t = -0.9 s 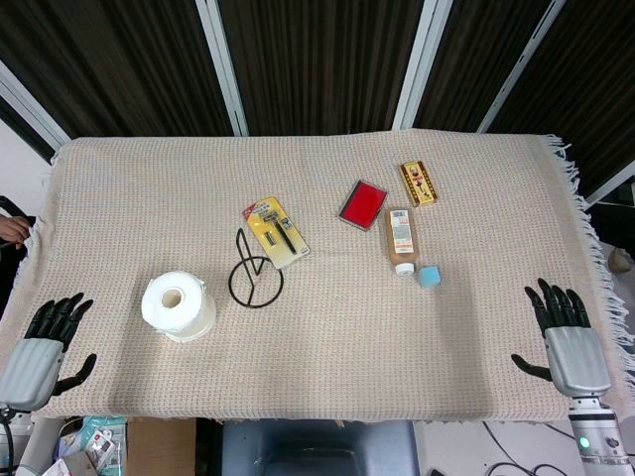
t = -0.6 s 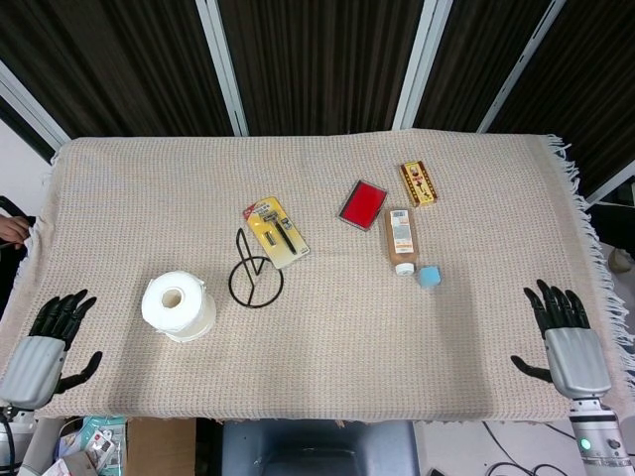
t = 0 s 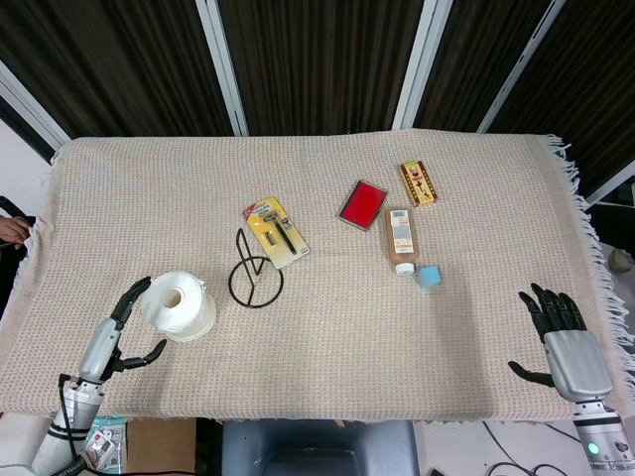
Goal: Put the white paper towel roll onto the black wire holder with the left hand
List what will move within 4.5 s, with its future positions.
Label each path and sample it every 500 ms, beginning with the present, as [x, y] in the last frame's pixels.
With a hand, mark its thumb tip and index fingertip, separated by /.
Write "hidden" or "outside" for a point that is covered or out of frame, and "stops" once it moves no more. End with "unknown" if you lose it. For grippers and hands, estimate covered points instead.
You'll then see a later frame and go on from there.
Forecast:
white paper towel roll: [180, 306] [180, 306] [181, 303] [180, 301] [149, 257] [174, 217] [223, 216] [238, 221] [246, 238] [252, 272]
left robot hand: [165, 340]/[150, 279] [182, 331]/[169, 276] [185, 321]/[169, 269] [182, 314]/[174, 273] [147, 276]/[130, 233] [174, 241]/[155, 194] [227, 243]/[215, 198] [244, 246]/[235, 201] [250, 253]/[245, 206] [245, 253]/[234, 195]

